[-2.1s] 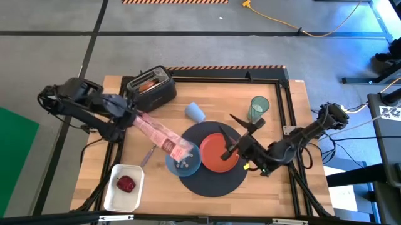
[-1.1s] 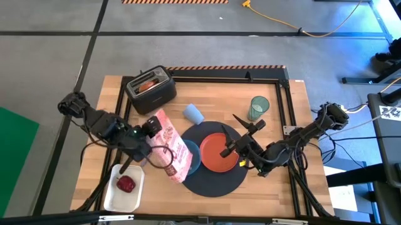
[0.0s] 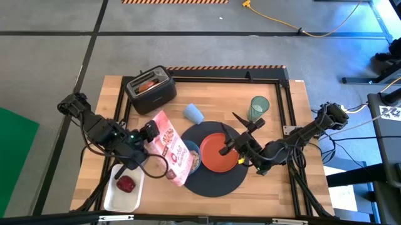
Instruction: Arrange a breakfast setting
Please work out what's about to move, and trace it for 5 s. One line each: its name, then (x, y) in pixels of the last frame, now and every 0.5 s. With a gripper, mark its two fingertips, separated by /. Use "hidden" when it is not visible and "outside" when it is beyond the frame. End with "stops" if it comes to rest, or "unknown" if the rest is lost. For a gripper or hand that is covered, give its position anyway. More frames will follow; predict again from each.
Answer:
pink cereal box: (168, 149) (167, 151) (162, 148) (157, 137) (152, 126) (158, 104) (171, 95) (187, 103) (194, 103) (199, 95) (210, 78)
robot's left gripper: (156, 136)/(151, 139) (151, 136)/(147, 141) (145, 135)/(142, 141) (140, 128)/(138, 135) (130, 118)/(129, 126) (126, 93)/(127, 100) (144, 103)/(145, 111) (159, 107)/(160, 115) (167, 106)/(168, 113) (174, 102)/(177, 112) (170, 91)/(175, 102)
robot's right gripper: (221, 122)/(232, 113) (203, 135)/(210, 124) (197, 144)/(202, 133) (197, 143)/(201, 132) (201, 140)/(205, 128) (216, 133)/(221, 121) (218, 119)/(218, 106) (213, 113)/(213, 95) (211, 107)/(211, 99) (211, 98)/(211, 98) (222, 69)/(222, 69)

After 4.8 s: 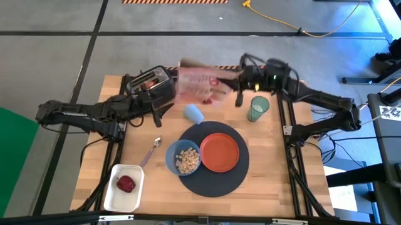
pink cereal box: (206, 82) (217, 73) (213, 79) stops
robot's left gripper: (169, 92)/(174, 103) (172, 88)/(178, 98) (171, 81)/(178, 89) (171, 80)/(178, 88) (170, 80)/(178, 88) (170, 81)/(177, 89) (170, 81)/(177, 89) (177, 89)/(182, 98) (185, 97)/(189, 104) (186, 104)/(190, 111) (189, 110)/(191, 114)
robot's right gripper: (217, 78)/(217, 78) (225, 66)/(225, 66) (221, 72)/(221, 72) (220, 75)/(220, 74) (220, 76)/(220, 70) (224, 70)/(224, 61) (227, 60)/(227, 51) (227, 50)/(227, 43) (236, 52)/(236, 42) (232, 65)/(233, 55) (232, 65)/(233, 55)

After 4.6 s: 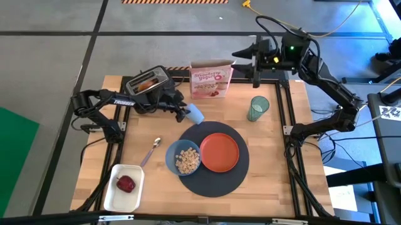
light blue cup: (194, 114) (195, 112) (196, 110) (194, 111) (190, 109) (187, 113) stops
robot's left gripper: (187, 106)/(190, 112) (189, 111)/(191, 115) (190, 114)/(190, 114) (190, 118)/(190, 118) (183, 111)/(183, 111) (179, 116)/(179, 116) (178, 115)/(178, 115) (180, 115)/(178, 117) (181, 108)/(177, 113) (170, 106)/(170, 113) (155, 125)/(158, 131)
robot's right gripper: (232, 65)/(233, 55) (232, 65)/(233, 55) (232, 65)/(233, 55) (232, 69)/(233, 60) (232, 71)/(233, 62) (232, 72)/(234, 63) (230, 76)/(231, 67) (230, 72)/(231, 63) (230, 69)/(232, 60) (224, 83)/(226, 73) (219, 114)/(221, 104)

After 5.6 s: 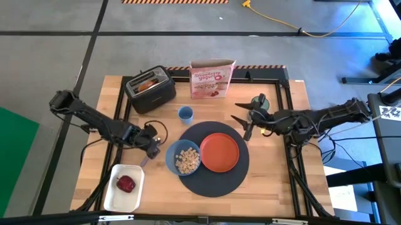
spoon with lilac handle: (150, 153) (150, 153) (150, 153) (150, 153) (153, 147) (166, 138) (184, 130) (193, 128) (196, 130) stops
robot's left gripper: (151, 142)/(155, 147) (149, 147)/(154, 151) (151, 148)/(153, 150) (152, 147)/(154, 148) (155, 144)/(156, 145) (166, 137)/(166, 139) (188, 122)/(188, 124) (197, 126)/(198, 128) (199, 128)/(200, 129) (200, 128)/(201, 130) (202, 126)/(204, 131)

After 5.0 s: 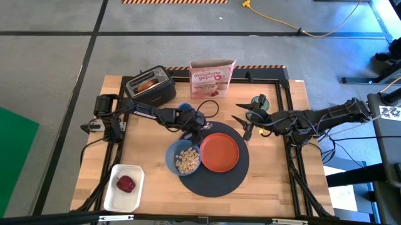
slice of toast: (147, 85) hidden hidden hidden (147, 85) (148, 82) (154, 81) (178, 97) (207, 126) (215, 143) (213, 148)
robot's left gripper: (202, 126)/(204, 131) (197, 114)/(199, 119) (152, 83)/(155, 88) (147, 77)/(150, 82) (143, 81)/(146, 86) (141, 85)/(143, 87) (143, 80)/(144, 82) (174, 98)/(174, 101) (204, 127)/(204, 129) (208, 143)/(208, 145) (210, 143)/(208, 148)
robot's right gripper: (231, 115)/(236, 105) (231, 116)/(236, 106) (231, 115)/(236, 105) (231, 117)/(235, 107) (231, 117)/(235, 107) (231, 117)/(235, 107) (231, 116)/(235, 106) (231, 116)/(235, 106) (236, 106)/(243, 97) (239, 103)/(247, 95) (239, 103)/(247, 95)

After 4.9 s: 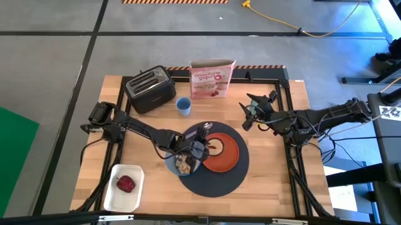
dark red apple: (126, 184) (126, 184) hidden hidden hidden hidden hidden hidden (138, 167) (146, 139) (154, 109)
robot's left gripper: (210, 144)/(208, 148) (192, 137)/(192, 144) (140, 161)/(140, 169) (130, 174)/(129, 183) (127, 176)/(124, 191) (129, 174)/(125, 189) (130, 177)/(126, 191) (126, 181)/(123, 194) (136, 165)/(132, 178) (150, 129)/(157, 144) (152, 100)/(163, 106)
robot's right gripper: (239, 103)/(247, 95) (240, 103)/(247, 95) (240, 102)/(247, 94) (237, 95)/(244, 87) (229, 94)/(235, 85) (229, 95)/(235, 86) (229, 95)/(235, 87) (229, 95)/(235, 87) (228, 99)/(233, 91) (217, 134)/(216, 123) (202, 142)/(201, 131)

